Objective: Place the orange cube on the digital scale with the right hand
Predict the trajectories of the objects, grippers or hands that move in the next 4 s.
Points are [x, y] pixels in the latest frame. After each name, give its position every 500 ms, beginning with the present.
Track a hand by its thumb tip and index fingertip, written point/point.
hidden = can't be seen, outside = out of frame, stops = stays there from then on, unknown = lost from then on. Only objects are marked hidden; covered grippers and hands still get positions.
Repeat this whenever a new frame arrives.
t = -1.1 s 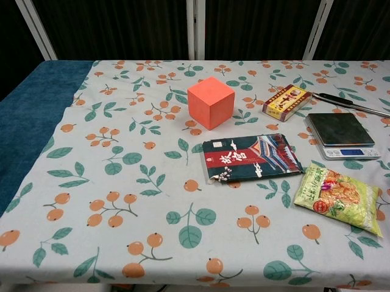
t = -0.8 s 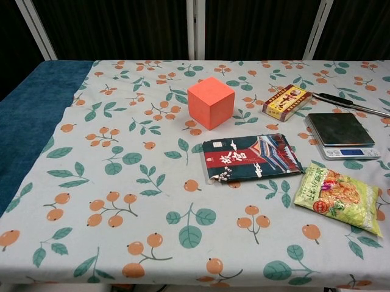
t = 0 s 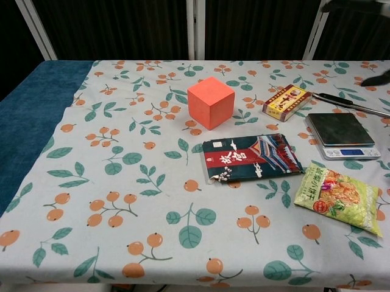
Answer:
orange cube: [211, 103] [211, 103] [211, 103] [218, 94] [282, 81] [362, 94] [353, 112] [346, 114] [346, 114]
right robot hand: [361, 84]/[322, 10] [241, 106]/[197, 55] [218, 122]/[182, 78] [225, 110]/[199, 75] [287, 95]/[262, 60] [369, 108]/[341, 74] [363, 124]/[329, 86] outside outside

